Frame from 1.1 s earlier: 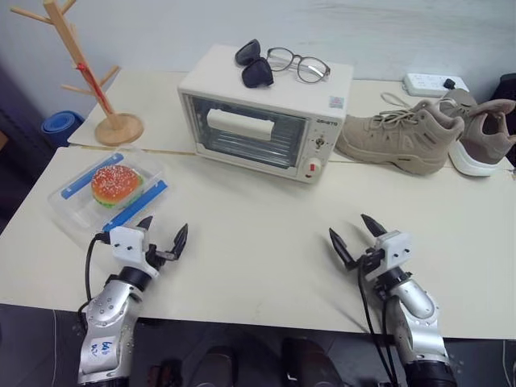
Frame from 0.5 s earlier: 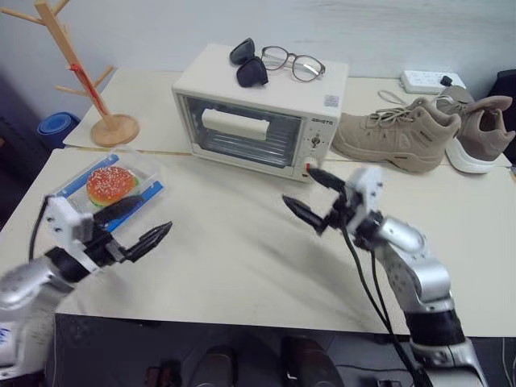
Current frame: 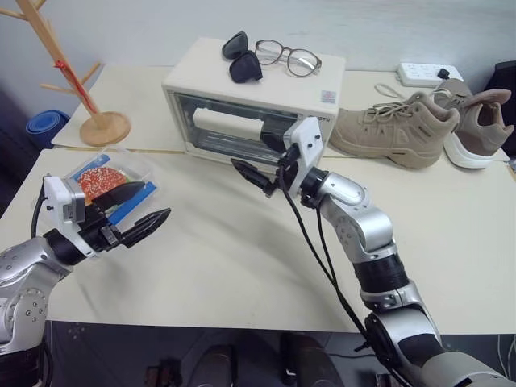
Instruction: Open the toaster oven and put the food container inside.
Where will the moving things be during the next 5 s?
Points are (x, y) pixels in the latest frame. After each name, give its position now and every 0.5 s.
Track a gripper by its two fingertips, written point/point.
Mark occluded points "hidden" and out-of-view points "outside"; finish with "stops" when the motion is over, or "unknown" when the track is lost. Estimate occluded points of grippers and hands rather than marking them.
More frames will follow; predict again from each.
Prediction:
glass toaster oven door with white handle: (232, 135) (232, 135) (232, 135) (230, 138) (220, 151) (210, 162) (214, 175) (218, 188) stops
left gripper: (145, 184)/(171, 210) (145, 164)/(163, 182) (145, 142)/(153, 151) (140, 127)/(143, 131) (136, 115)/(139, 119) (152, 107)/(155, 111) (172, 148)/(175, 151) (192, 188)/(194, 191) (109, 214)/(131, 219) (28, 256)/(34, 258) (69, 216)/(72, 221)
right gripper: (231, 160)/(256, 134) (231, 168)/(256, 141) (236, 177)/(260, 148) (233, 177)/(257, 147) (226, 201)/(245, 165) (219, 221)/(233, 179) (263, 238)/(276, 197) (306, 255)/(319, 216) (316, 248)/(328, 210) (301, 248)/(309, 206) (301, 246)/(310, 205)

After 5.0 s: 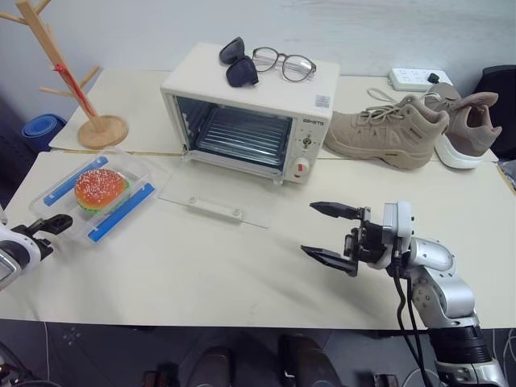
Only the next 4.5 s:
clear food container with blue clips: (95, 197) (82, 206) (122, 190) (181, 180) (221, 168) (224, 146) (226, 133) stops
glass toaster oven door with white handle: (219, 191) (219, 191) (219, 191) (219, 191) (219, 191) (219, 191) (219, 191) (218, 189) (214, 172) (226, 130)
toy hamburger: (102, 188) (86, 198) (129, 186) (186, 176) (226, 165) (226, 145) (229, 127) stops
left gripper: (69, 216)/(72, 221) (45, 225)/(50, 231) (67, 197)/(73, 205) (115, 176)/(120, 182) (155, 183)/(158, 186) (196, 165)/(199, 169) (182, 157)/(187, 164) (139, 208)/(152, 236) (141, 201)/(160, 234) (113, 199)/(141, 227)
right gripper: (301, 246)/(310, 205) (299, 243)/(312, 203) (293, 242)/(306, 206) (285, 243)/(297, 214) (265, 230)/(270, 215) (248, 179)/(250, 176) (253, 170)/(255, 167) (286, 212)/(288, 209) (262, 199)/(265, 193) (293, 170)/(301, 155)

